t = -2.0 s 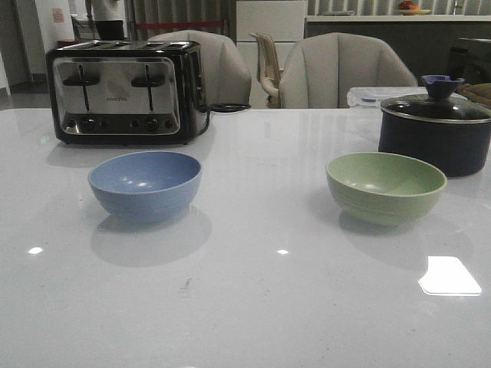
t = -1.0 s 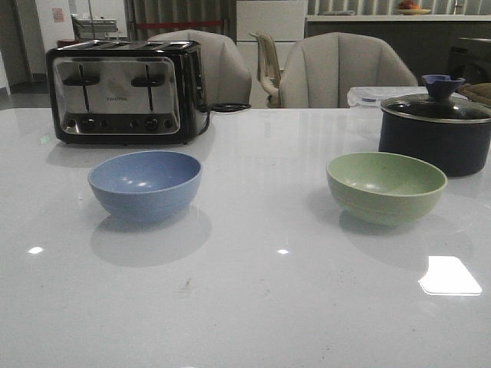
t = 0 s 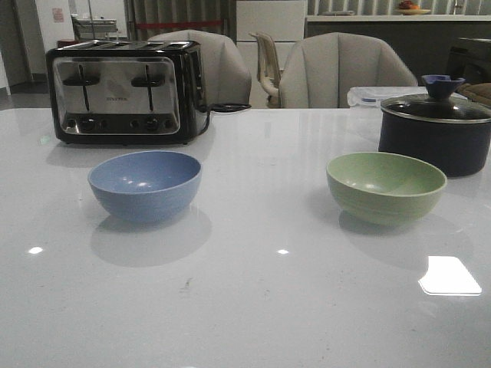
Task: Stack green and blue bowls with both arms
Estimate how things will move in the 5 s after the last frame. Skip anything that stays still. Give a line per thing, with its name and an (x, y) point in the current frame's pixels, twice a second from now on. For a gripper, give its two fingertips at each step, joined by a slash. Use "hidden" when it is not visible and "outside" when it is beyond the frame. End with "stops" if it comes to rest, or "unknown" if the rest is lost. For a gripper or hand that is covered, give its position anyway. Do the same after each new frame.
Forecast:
green bowl: (386, 188) (386, 188) (386, 188) (386, 188) (386, 188) (386, 188) (386, 187) (391, 135) (305, 129) (270, 216) (270, 228)
robot's right gripper: outside outside outside outside outside (434, 168)/(482, 175) (417, 200)/(444, 205) (426, 152)/(442, 154) (327, 140)/(342, 141) (302, 218)/(317, 218) (296, 221)/(323, 221)

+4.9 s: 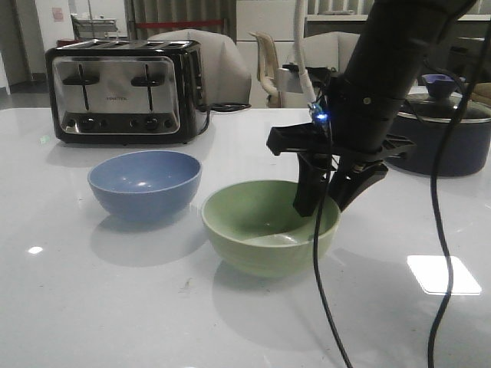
blue bowl: (145, 186) (145, 186) (145, 186) (145, 186) (145, 186) (145, 186) (149, 184) (146, 166) (192, 108) (262, 167) (271, 203)
robot's left gripper: outside outside outside outside (59, 132)/(106, 139) (90, 191)/(128, 199) (106, 196)/(119, 198) (108, 183)/(118, 184) (147, 98)/(157, 96) (235, 170)/(245, 170) (231, 194)/(268, 197)
robot's right gripper: (296, 221)/(323, 220) (302, 142)/(332, 143) (461, 98)/outside outside stops

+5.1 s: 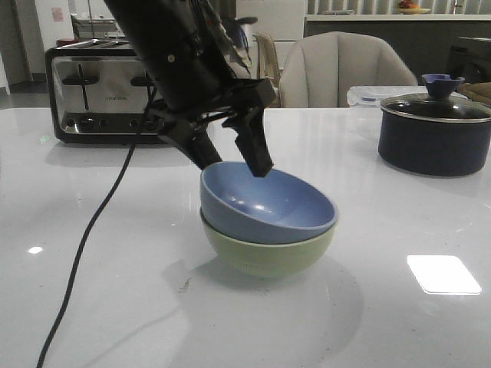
robot's left gripper: (231, 183)/(269, 186) (187, 19)/(227, 11) outside outside outside outside outside outside outside stops

